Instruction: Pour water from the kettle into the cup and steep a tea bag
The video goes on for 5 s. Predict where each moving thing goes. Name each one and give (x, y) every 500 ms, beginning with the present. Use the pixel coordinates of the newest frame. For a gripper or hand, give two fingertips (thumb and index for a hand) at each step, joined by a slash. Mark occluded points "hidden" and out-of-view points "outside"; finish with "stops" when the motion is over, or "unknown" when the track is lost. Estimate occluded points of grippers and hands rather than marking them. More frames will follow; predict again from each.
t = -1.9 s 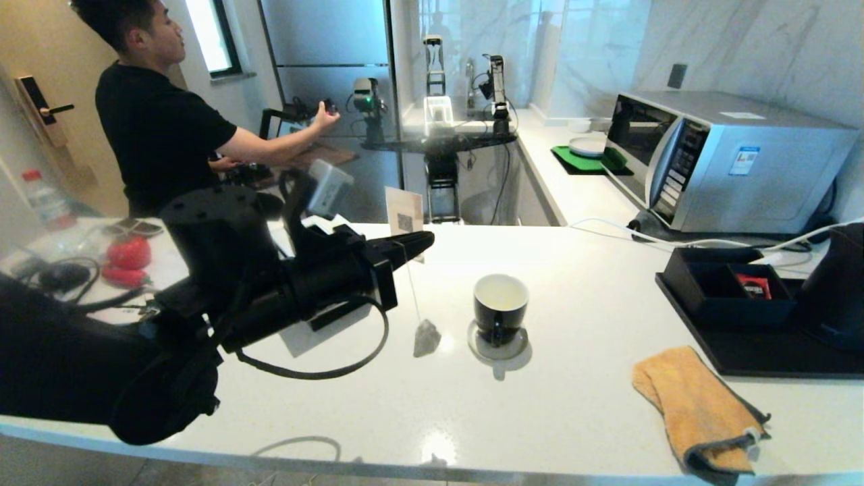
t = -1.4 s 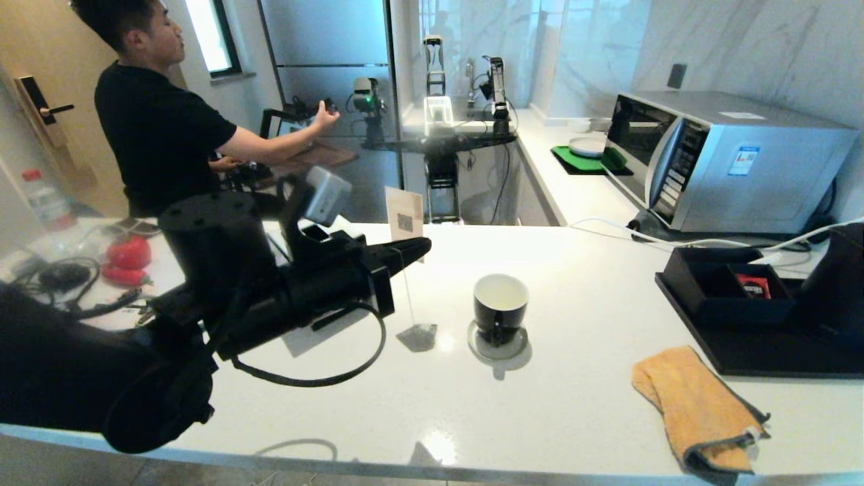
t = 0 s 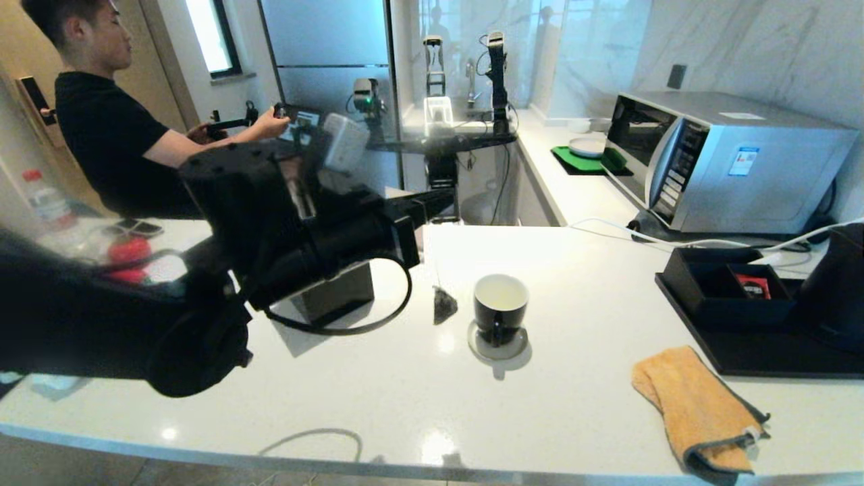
tea bag: (444, 305) (443, 264) (468, 270) (478, 277) (494, 291) hidden hidden hidden (491, 288) (495, 278) hidden
hand on the right: (273, 108)/(289, 117) (276, 112)/(293, 119) (290, 100)/(297, 111) (292, 104)/(304, 109) (293, 107)/(309, 109) (295, 109)/(312, 110) (299, 111)/(316, 109) (303, 111)/(319, 107) (307, 113)/(321, 110) (312, 118)/(325, 115) (315, 120)/(328, 117)
hand on the left: (203, 127)/(213, 134) (204, 126)/(214, 133) (213, 117)/(224, 124) (219, 113)/(231, 120) (223, 111)/(235, 118) (226, 110)/(238, 117) (233, 111)/(244, 118) (239, 113)/(250, 121) (242, 114)/(253, 122) outside outside
robot's left gripper: (451, 194)/(453, 194) (476, 178)/(477, 178) (491, 194)/(493, 194) (505, 203)/(506, 203) (517, 222)/(518, 222) (515, 236)/(516, 237) (514, 252)/(515, 253) (513, 251)/(514, 251) (512, 223)/(514, 223) (515, 193)/(516, 194) (517, 209)/(518, 209)

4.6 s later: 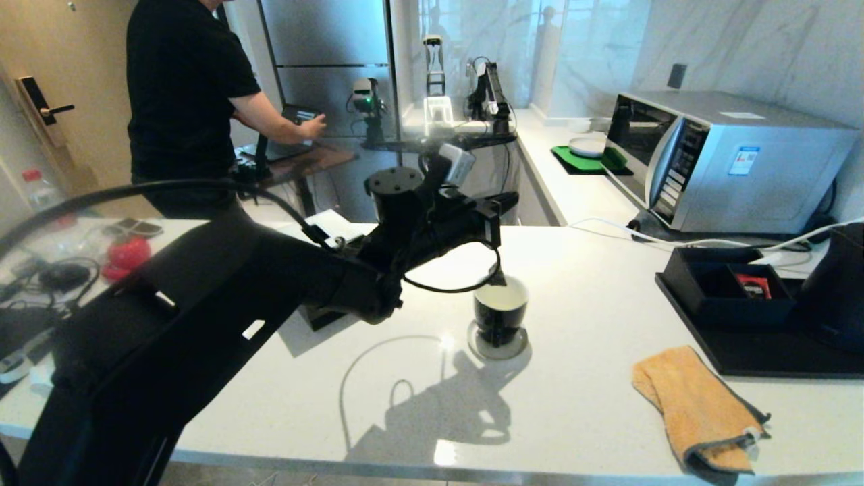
tea bag: (495, 275) hidden hidden hidden (505, 275) (505, 276) (497, 291) hidden (497, 304) (493, 286) (477, 269)
hand on the right: (313, 119)/(325, 116) (315, 120)/(328, 117) (318, 122)/(331, 118) (320, 124)/(333, 120) (321, 125)/(334, 122) (321, 125)/(334, 121) (320, 121)/(333, 117) (316, 116)/(330, 111) (309, 108)/(322, 102) (300, 97)/(311, 96) (286, 90)/(298, 95)
robot's left gripper: (515, 194)/(516, 194) (517, 215)/(518, 215) (516, 248)/(517, 249) (513, 253)/(515, 253) (520, 208)/(521, 209) (523, 190)/(524, 190) (521, 222)/(522, 223) (517, 253)/(518, 254) (516, 249)/(517, 250) (513, 214)/(515, 215) (498, 182)/(499, 183)

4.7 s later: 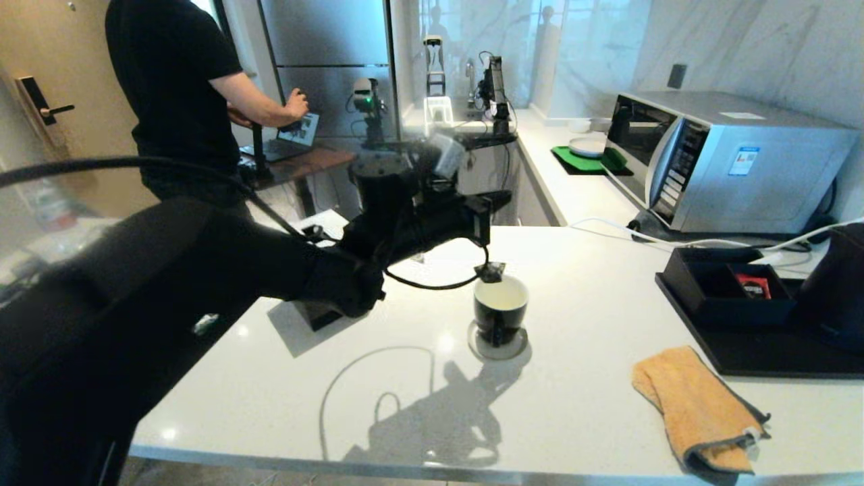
tea bag: (490, 273) (466, 265) (430, 280) (379, 273) (343, 293) (329, 293) (310, 289) (293, 257) (273, 228) (281, 226) (298, 230)
hand on the right: (296, 92)/(305, 96) (278, 88)/(291, 93) (276, 89)/(289, 93) outside (277, 82)/(290, 88) (304, 86)/(315, 97) (317, 95)/(325, 107) (319, 97)/(328, 109) (317, 93)/(325, 103) (303, 82)/(310, 92) (295, 84)/(304, 90)
hand on the left: (244, 115)/(254, 123) outside outside outside outside outside (252, 101)/(262, 109) (255, 101)/(265, 109) (253, 100)/(263, 108) outside outside
robot's left gripper: (509, 194)/(510, 194) (484, 180)/(486, 181) (447, 187)/(448, 187) (401, 174)/(402, 175) (358, 190)/(359, 191) (329, 191)/(330, 192) (308, 193)/(310, 193) (300, 171)/(302, 171) (276, 150)/(277, 150) (282, 148)/(284, 148) (298, 165)/(299, 165)

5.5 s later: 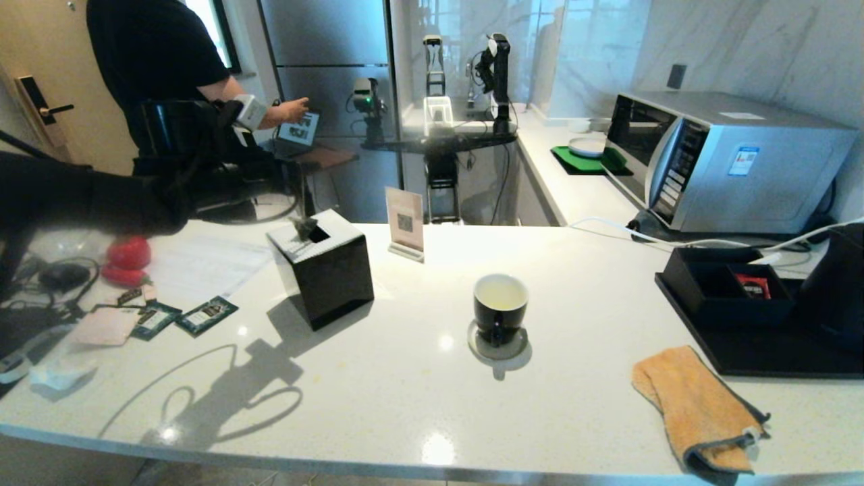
hand on the right: (297, 101)/(309, 99) (291, 99)/(304, 98) (286, 97)/(299, 98) (282, 100)/(295, 102) (280, 106)/(292, 108) (279, 104)/(290, 107) (281, 103)/(291, 107) (285, 101)/(295, 107) (289, 98)/(298, 108) (296, 102)/(305, 108) (304, 111)/(317, 108)
robot's left gripper: (317, 166)/(318, 166) (323, 174)/(324, 174) (317, 179)/(318, 179) (317, 186)/(318, 186) (306, 191)/(331, 192) (302, 202)/(336, 204) (294, 189)/(332, 192) (284, 190)/(309, 192) (255, 208)/(256, 208) (195, 301)/(196, 301) (129, 424)/(131, 425)

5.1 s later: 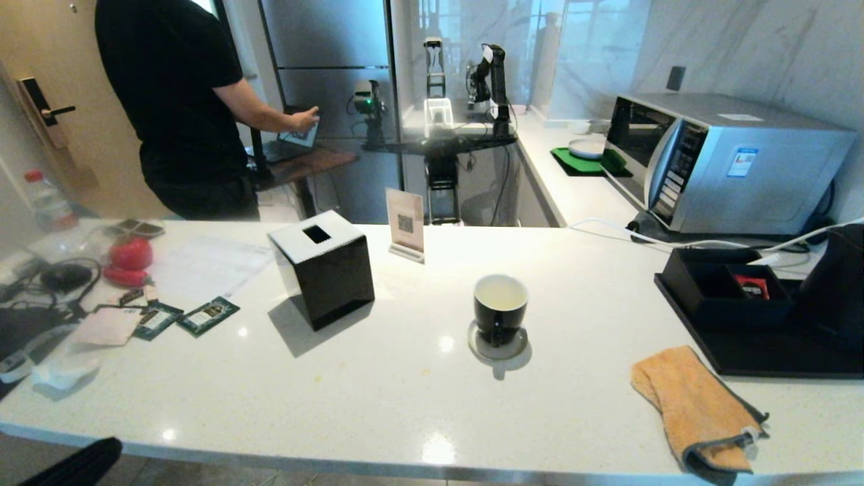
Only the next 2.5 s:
robot's left gripper: (121, 441)/(123, 442) (80, 481)/(83, 482) outside outside stops

